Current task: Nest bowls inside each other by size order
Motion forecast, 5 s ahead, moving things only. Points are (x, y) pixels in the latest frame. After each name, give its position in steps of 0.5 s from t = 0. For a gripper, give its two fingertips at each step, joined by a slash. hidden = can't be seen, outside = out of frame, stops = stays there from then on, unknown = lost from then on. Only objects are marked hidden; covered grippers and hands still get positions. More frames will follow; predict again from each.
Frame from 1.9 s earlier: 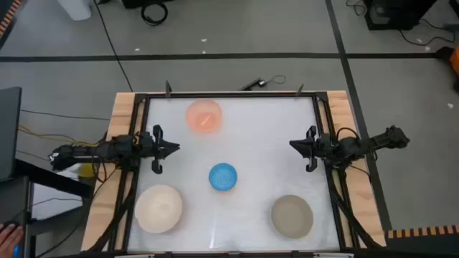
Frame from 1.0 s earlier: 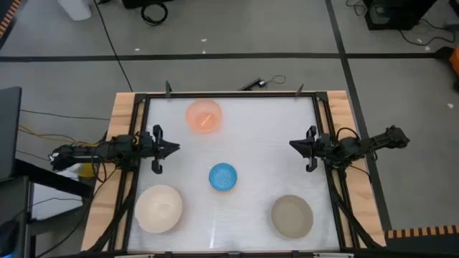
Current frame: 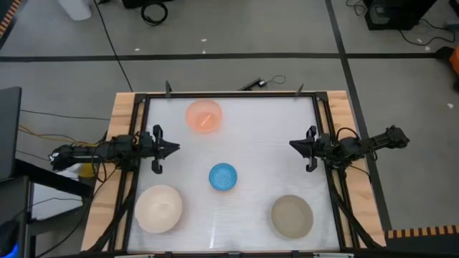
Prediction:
robot's left gripper: (179, 146)/(179, 148) (178, 144)/(178, 147) (177, 139)/(178, 141) (182, 128)/(182, 130) (189, 127)/(192, 134) (190, 129)/(194, 136) (190, 129)/(194, 135) (191, 131)/(195, 137) (195, 142)/(197, 149) (195, 147)/(197, 155) (191, 157)/(192, 165)
robot's right gripper: (289, 143)/(289, 142) (293, 134)/(293, 133) (296, 122)/(296, 121) (284, 117)/(285, 116) (262, 110)/(262, 109) (248, 115)/(250, 112) (243, 120)/(247, 114) (235, 131)/(239, 124) (232, 139)/(236, 132) (215, 140)/(220, 133) (207, 131)/(211, 123)

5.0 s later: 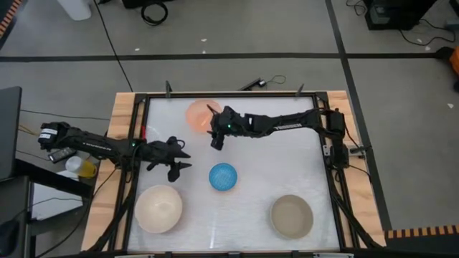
translucent pink bowl: (204, 116) (204, 116) (205, 118) (208, 122) (212, 125) (219, 125) (204, 154) (203, 158) (192, 153) (176, 166) (163, 198)
robot's left gripper: (191, 157)/(192, 165) (190, 152)/(192, 159) (189, 151)/(192, 158) (189, 151)/(191, 158) (189, 151)/(191, 158) (194, 151)/(195, 159) (193, 172)/(190, 182) (194, 171)/(193, 177) (187, 175)/(187, 175) (170, 187)/(170, 187) (151, 227)/(151, 227)
robot's right gripper: (207, 131)/(211, 123) (205, 124)/(209, 116) (206, 129)/(208, 121) (201, 137)/(203, 128) (209, 141)/(211, 133) (214, 142)/(214, 142) (206, 175)/(206, 175) (206, 180)/(205, 180) (203, 183)/(202, 179) (222, 155)/(225, 147) (234, 167)/(238, 160)

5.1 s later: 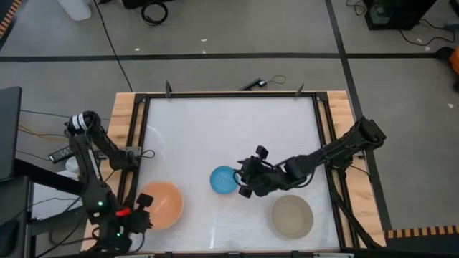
taupe bowl: (292, 216) (292, 216) (292, 216) (291, 216) (264, 216) (232, 190) (223, 179) (220, 171) (210, 164) (175, 168) (158, 200)
robot's left gripper: (152, 227)/(152, 228) (158, 224)/(155, 234) (159, 221)/(154, 238) (161, 224)/(156, 240) (158, 213)/(155, 229) (187, 192)/(182, 206) (205, 178)/(199, 189) (214, 173)/(209, 179) (205, 175)/(205, 176) (168, 189)/(168, 190) (156, 221)/(156, 221)
robot's right gripper: (234, 169)/(238, 162) (247, 183)/(249, 176) (282, 194)/(285, 188) (288, 199)/(290, 193) (268, 196)/(268, 195) (237, 173)/(237, 172) (233, 155)/(233, 155) (231, 152)/(231, 151) (225, 152)/(227, 148) (233, 149)/(236, 143) (236, 159)/(239, 153)

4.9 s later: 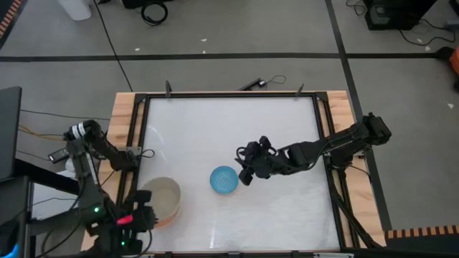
small blue bowl: (224, 180) (224, 180) (224, 180) (225, 180) (220, 185) (219, 186) (218, 185) (188, 180) (161, 184) (158, 199) (157, 203)
robot's left gripper: (158, 222)/(158, 222) (158, 225)/(158, 229) (163, 217)/(162, 233) (171, 195)/(173, 212) (198, 185)/(195, 199) (212, 192)/(207, 200) (211, 195)/(210, 197) (185, 188)/(185, 188) (162, 196)/(162, 197) (157, 221)/(157, 222) (158, 217)/(157, 220)
robot's right gripper: (236, 159)/(239, 153) (236, 163)/(240, 157) (234, 171)/(238, 163) (234, 171)/(237, 166) (220, 172)/(220, 171) (218, 171)/(218, 170) (217, 173)/(218, 172) (222, 159)/(225, 154) (224, 157)/(227, 152) (227, 161)/(230, 156) (229, 161)/(231, 157)

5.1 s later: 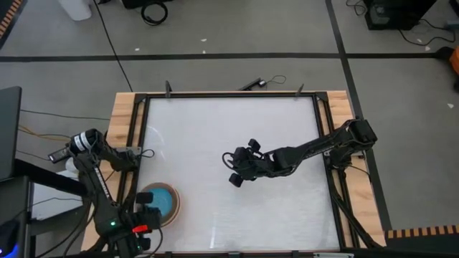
robot's left gripper: (158, 216)/(157, 221) (158, 201)/(159, 213) (171, 191)/(173, 199) (214, 168)/(215, 177) (197, 133)/(199, 142) (184, 140)/(185, 149) (183, 129)/(185, 137) (184, 132)/(185, 140) (171, 133)/(171, 139) (176, 135)/(176, 141) (176, 136)/(176, 141)
robot's right gripper: (229, 160)/(231, 156) (230, 162)/(232, 157) (250, 169)/(251, 166) (242, 174)/(242, 174) (262, 161)/(262, 161) (274, 157)/(274, 157) (282, 143)/(282, 142) (283, 139)/(283, 139) (290, 135)/(290, 135) (289, 139)/(289, 139) (290, 143)/(290, 143)

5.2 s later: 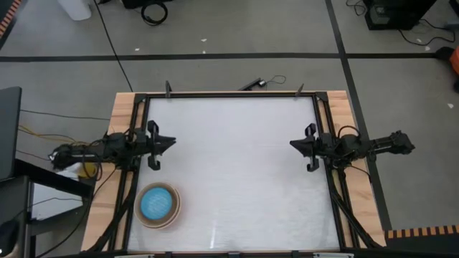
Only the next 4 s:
robot's left gripper: (175, 139)/(175, 142) (178, 144)/(178, 144) (180, 150)/(180, 150) stops
robot's right gripper: (290, 142)/(290, 142) (291, 148)/(291, 147) (287, 152)/(287, 152) stops

